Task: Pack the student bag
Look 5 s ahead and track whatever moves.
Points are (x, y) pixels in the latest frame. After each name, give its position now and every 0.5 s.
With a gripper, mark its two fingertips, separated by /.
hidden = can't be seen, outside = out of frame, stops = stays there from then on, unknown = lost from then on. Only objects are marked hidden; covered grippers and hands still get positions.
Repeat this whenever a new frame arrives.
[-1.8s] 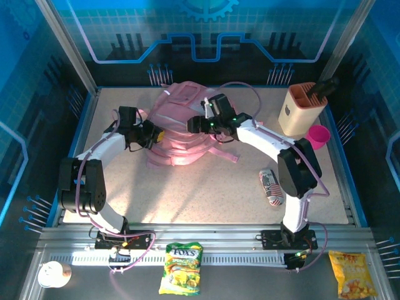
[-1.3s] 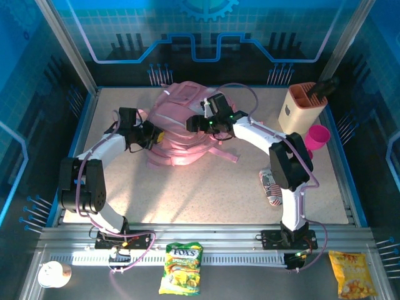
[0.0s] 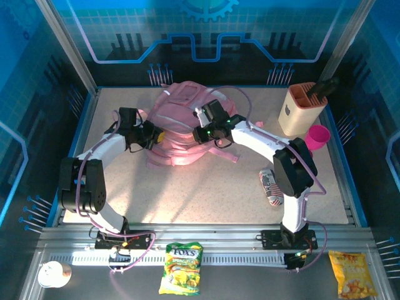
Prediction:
pink backpack: (188, 123) (188, 123) (188, 123) (188, 123) (188, 123) (188, 123) (193, 125) (194, 126) (196, 126) stops
robot's left gripper: (164, 135)/(164, 135) (165, 136)/(165, 136) (162, 145)/(167, 138) (173, 145)/(181, 142) (182, 144)/(188, 143) (185, 144)/(185, 144) (198, 144)/(198, 144) (192, 145)/(192, 145) (178, 142)/(178, 142) (202, 146)/(202, 146) (200, 149)/(200, 149)
robot's right gripper: (195, 137)/(197, 136) (185, 142)/(185, 142) (191, 144)/(199, 141) (205, 133)/(217, 135) (206, 131)/(218, 134) (206, 130)/(215, 134) (201, 129)/(208, 135) (205, 132)/(207, 134) (212, 127)/(214, 129) (223, 127)/(230, 135) (215, 132)/(219, 136)

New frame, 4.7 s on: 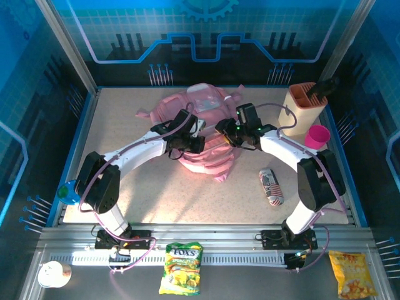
flag-print glasses case: (271, 187) (271, 187) (271, 187) (271, 187) (271, 187) (273, 186) (269, 184) (267, 179) (263, 172) (260, 168) (257, 162)
robot's left gripper: (202, 147)/(202, 147) (196, 149)/(196, 149) (178, 142)/(178, 142) (159, 132)/(173, 133) (154, 127)/(174, 129) (155, 127)/(176, 129) (158, 127)/(179, 129) (175, 131)/(194, 137) (198, 133)/(210, 143) (203, 134)/(210, 142) (205, 134)/(206, 135)
robot's right gripper: (217, 129)/(224, 137) (217, 132)/(219, 134) (217, 131)/(220, 133) (236, 134)/(253, 139) (259, 174)/(282, 181) (258, 184)/(280, 191) (257, 185)/(275, 192) (261, 182)/(273, 188) (257, 169)/(269, 176) (255, 165)/(266, 172) (253, 163)/(264, 170)

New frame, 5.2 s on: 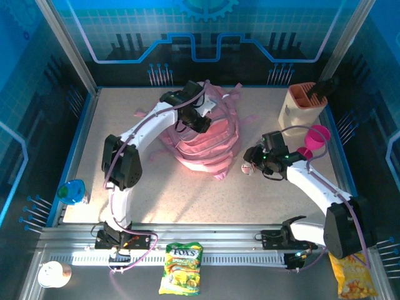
flag-print glasses case: (254, 159) (227, 127) (220, 125) (219, 125) (216, 124) (214, 121) hidden hidden hidden hidden hidden
robot's left gripper: (206, 129)/(206, 129) (211, 116)/(212, 116) (211, 115)/(211, 115) (211, 115)/(211, 115) (211, 117)/(211, 117) (211, 117)/(211, 117) (208, 117)/(209, 117) (194, 119)/(206, 119) (173, 132)/(181, 125) (182, 132)/(185, 127) (185, 130)/(185, 130)
robot's right gripper: (248, 157)/(258, 164) (219, 128)/(228, 133) (214, 124)/(223, 132) (213, 122)/(223, 131) (217, 129)/(223, 134) (211, 125)/(215, 129) (208, 123)/(212, 127) (230, 125)/(240, 134) (224, 126)/(237, 134) (224, 127)/(237, 135) (208, 137)/(221, 142)

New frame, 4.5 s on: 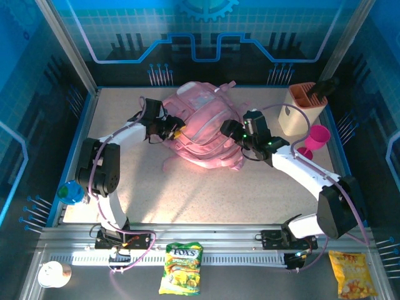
pink backpack: (202, 124) (204, 124) (206, 124) (206, 124) (207, 124) (208, 124) (208, 124) (207, 124) (196, 123) (188, 125) (188, 125)
robot's left gripper: (181, 132)/(185, 127) (185, 130)/(185, 130) (191, 131)/(192, 131) (192, 131)/(192, 131) (192, 130)/(192, 130) (194, 132)/(194, 132) (193, 131)/(193, 131) (192, 131)/(192, 130) (166, 135)/(171, 127) (166, 142)/(169, 134) (169, 136)/(170, 136)
robot's right gripper: (224, 127)/(237, 135) (209, 136)/(222, 141) (197, 145)/(206, 148) (197, 143)/(203, 146) (202, 144)/(204, 144) (220, 145)/(222, 145) (218, 144)/(222, 144) (223, 141)/(224, 141) (199, 141)/(200, 141) (178, 144)/(179, 144) (182, 146)/(183, 145)

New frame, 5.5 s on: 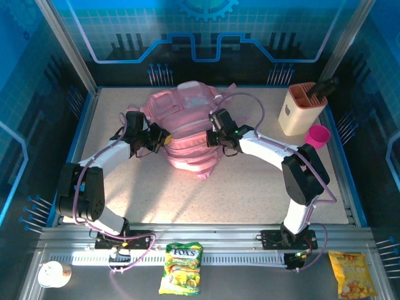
pink backpack: (189, 125) (189, 125) (188, 125) (181, 129) (176, 130) (176, 129) (182, 128) stops
robot's left gripper: (170, 137)/(170, 136) (170, 136)/(170, 136) (169, 135)/(169, 134) (143, 135)/(147, 126) (147, 140)/(149, 132) (152, 138)/(152, 137) (160, 135)/(160, 135) (151, 133)/(161, 125) (113, 145)/(133, 134) (109, 151)/(130, 142) (122, 144)/(143, 140)
robot's right gripper: (212, 136)/(212, 136) (207, 137)/(210, 136) (213, 134)/(214, 134) (181, 145)/(182, 145) (167, 150)/(167, 150) (182, 151)/(183, 151) (196, 137)/(196, 137) (217, 128)/(233, 126) (244, 136)/(267, 133) (256, 143)/(279, 139) (257, 146)/(279, 142)

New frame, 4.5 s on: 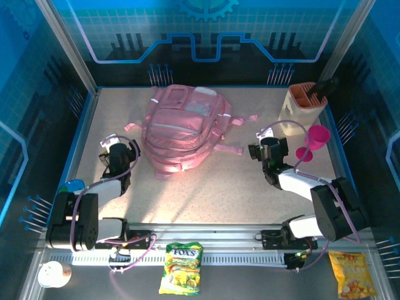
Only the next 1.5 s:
robot's left gripper: (109, 151)/(129, 142) (122, 144)/(143, 140) (124, 141)/(145, 138) (125, 141)/(146, 138)

